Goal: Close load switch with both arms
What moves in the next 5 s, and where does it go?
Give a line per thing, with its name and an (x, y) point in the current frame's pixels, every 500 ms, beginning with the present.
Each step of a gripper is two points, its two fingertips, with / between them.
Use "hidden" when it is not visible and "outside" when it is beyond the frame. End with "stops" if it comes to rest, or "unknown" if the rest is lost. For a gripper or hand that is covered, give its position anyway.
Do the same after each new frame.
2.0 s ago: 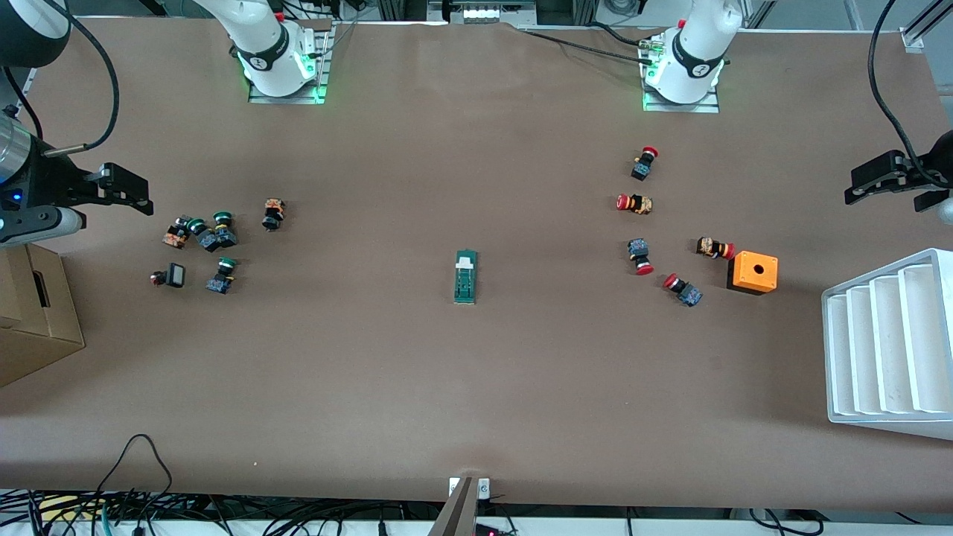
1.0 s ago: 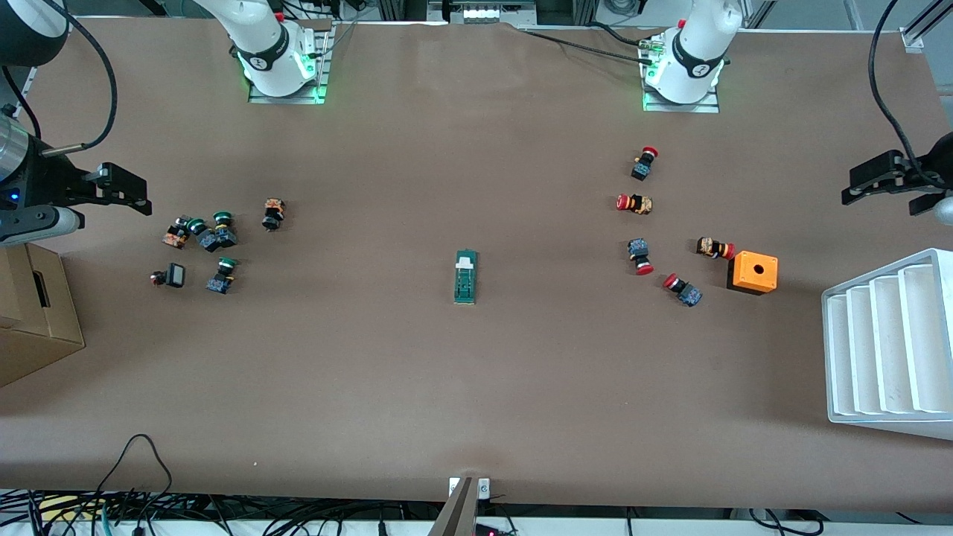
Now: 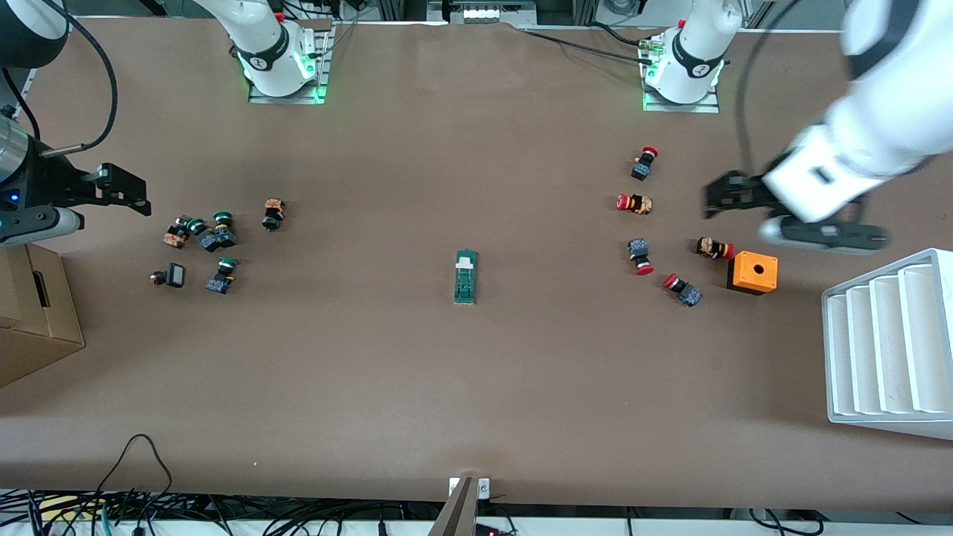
robot's left gripper: (708, 214)/(766, 221) (557, 243)/(608, 244) (494, 258)/(541, 255) (467, 255)/(510, 255) (462, 255)/(502, 255) (453, 248)/(492, 250) (449, 248)/(487, 253) (447, 254)/(484, 259) stops
robot's right gripper: (86, 223)/(147, 211) (85, 223)/(146, 211) (84, 223)/(145, 211) (83, 223)/(145, 211) (82, 223)/(144, 211) (80, 223)/(141, 211) (78, 223)/(139, 212) (74, 223)/(136, 212) (86, 239)/(145, 222) (93, 247)/(151, 227) (123, 262)/(176, 245)

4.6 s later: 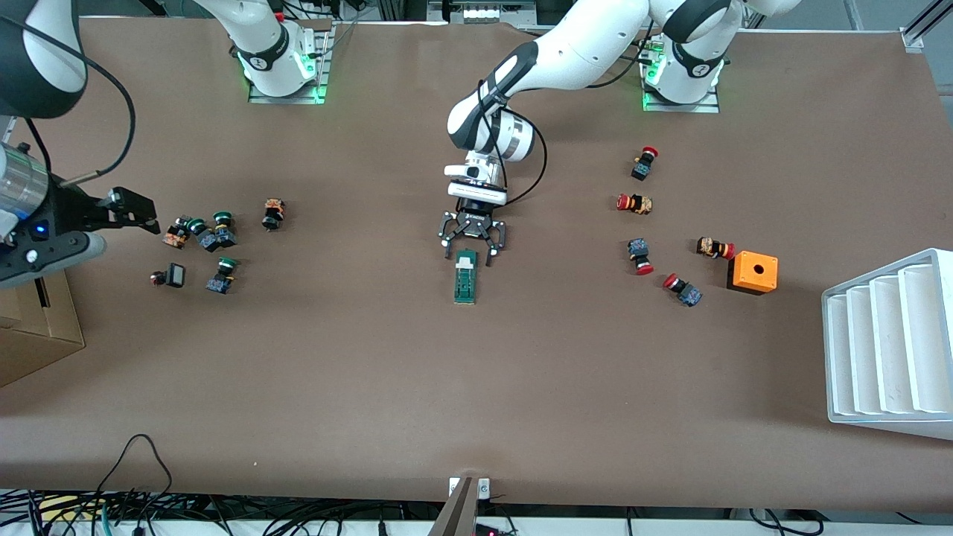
robot's right gripper: (99, 250)/(156, 230) (129, 265)/(182, 251) (199, 279)/(246, 282) (291, 291)/(331, 310) (373, 290)/(402, 321) (403, 276)/(422, 312) (436, 261)/(451, 290) (453, 249)/(464, 270) (458, 247)/(468, 265) (459, 254)/(467, 268) (460, 257)/(467, 268)

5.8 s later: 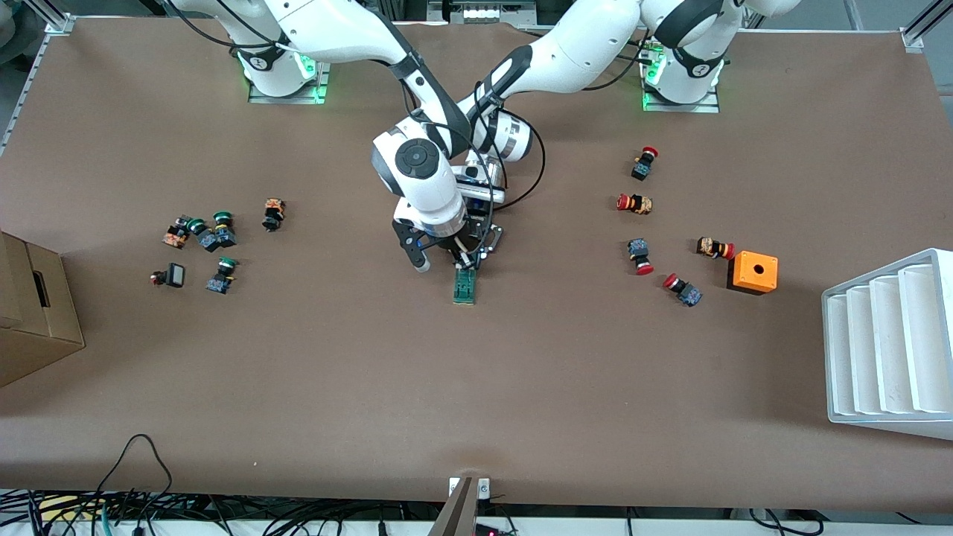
robot's right gripper: (461, 258)/(466, 267) (457, 264)/(462, 273) (454, 269)/(459, 277) (459, 267)/(464, 275) (460, 269)/(463, 275) (460, 274)/(462, 280) (459, 281)/(462, 287) (455, 301)/(458, 308) (452, 309)/(456, 317) (430, 309)/(439, 333) (350, 291)/(375, 324)

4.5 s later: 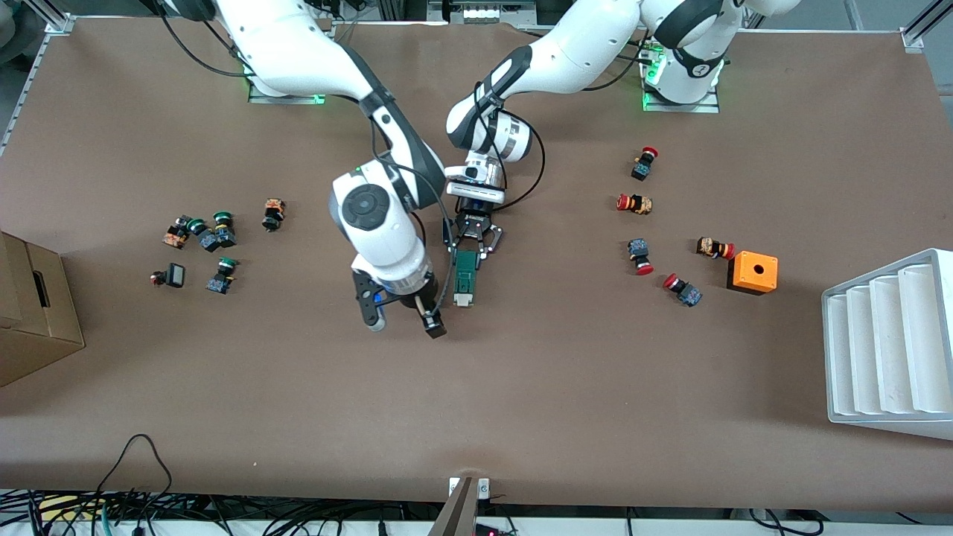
robot's left gripper: (454, 267)/(474, 271) (450, 267)/(474, 271) (436, 267)/(473, 274) (433, 270)/(471, 278) (434, 275)/(474, 283) (425, 266)/(471, 271) (432, 264)/(480, 266) (469, 245)/(519, 240) (535, 238)/(590, 232) (643, 258)/(703, 257) (725, 251)/(785, 251)
robot's right gripper: (431, 309)/(440, 332) (355, 292)/(379, 326) (250, 245)/(290, 268) (134, 208)/(186, 213) (93, 196)/(152, 192) (103, 209)/(162, 204) (100, 219)/(161, 214) (113, 214)/(172, 207) (98, 215)/(159, 209) stops

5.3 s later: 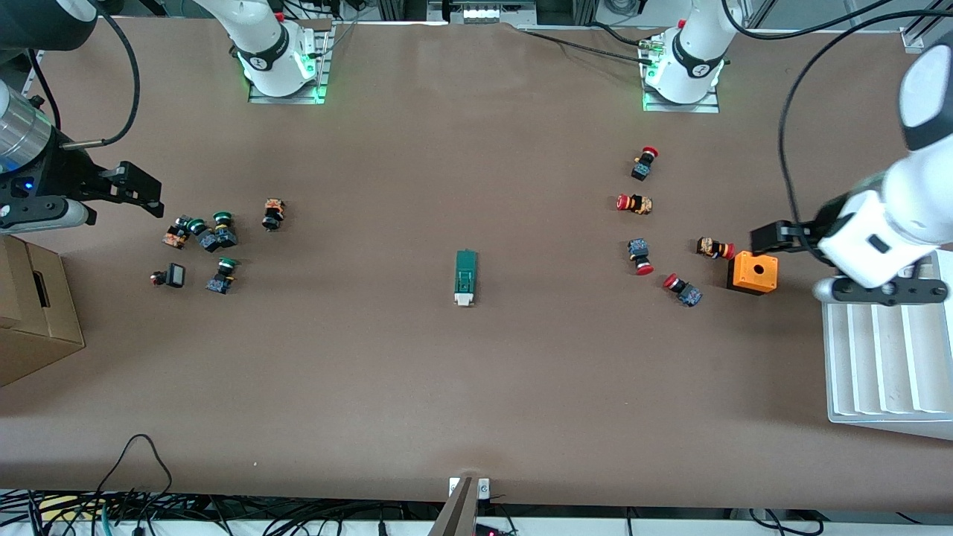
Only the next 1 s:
robot's left gripper: (753, 250)/(813, 251) (819, 242)/(881, 246) (832, 231)/(897, 234)

